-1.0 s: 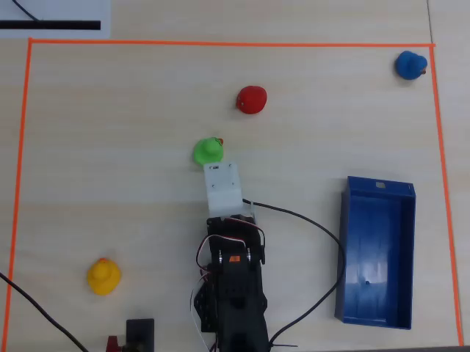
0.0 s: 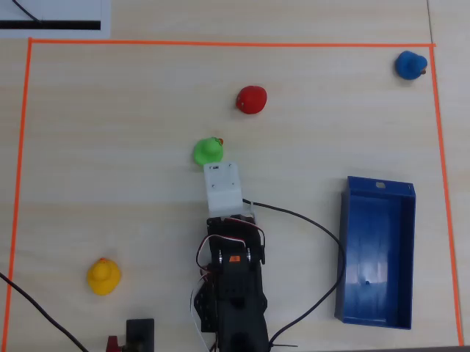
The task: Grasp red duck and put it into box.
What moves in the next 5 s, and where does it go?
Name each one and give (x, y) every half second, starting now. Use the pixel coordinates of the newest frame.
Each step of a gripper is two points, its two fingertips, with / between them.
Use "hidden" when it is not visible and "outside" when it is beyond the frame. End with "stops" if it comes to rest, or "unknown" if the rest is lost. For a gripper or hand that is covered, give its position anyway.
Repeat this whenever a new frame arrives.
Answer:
gripper: (230, 220)/(223, 221) (230, 220)/(223, 221) (230, 220)/(223, 221) (230, 221)/(227, 221) (235, 200)/(235, 200) (247, 131)/(246, 131) (260, 95)/(240, 95) (257, 97)/(236, 97) (262, 96)/(253, 96) (276, 93)/(270, 92) (363, 138)/(357, 134)

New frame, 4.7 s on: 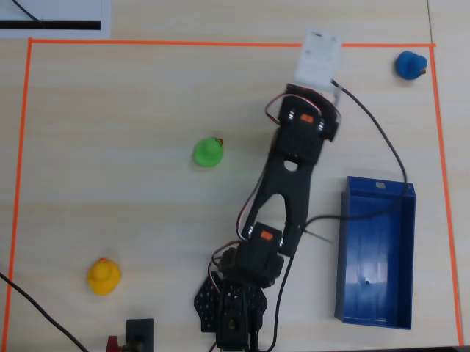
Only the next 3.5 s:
red duck: hidden hidden hidden hidden (370, 230) hidden (379, 226) (379, 226)
gripper: (304, 98)/(298, 96) (402, 180)/(397, 174) (396, 237)/(392, 232) (393, 235)/(389, 230) (398, 234)/(387, 219) (378, 185)/(378, 185) (238, 197)/(238, 197) (230, 220)/(230, 220)

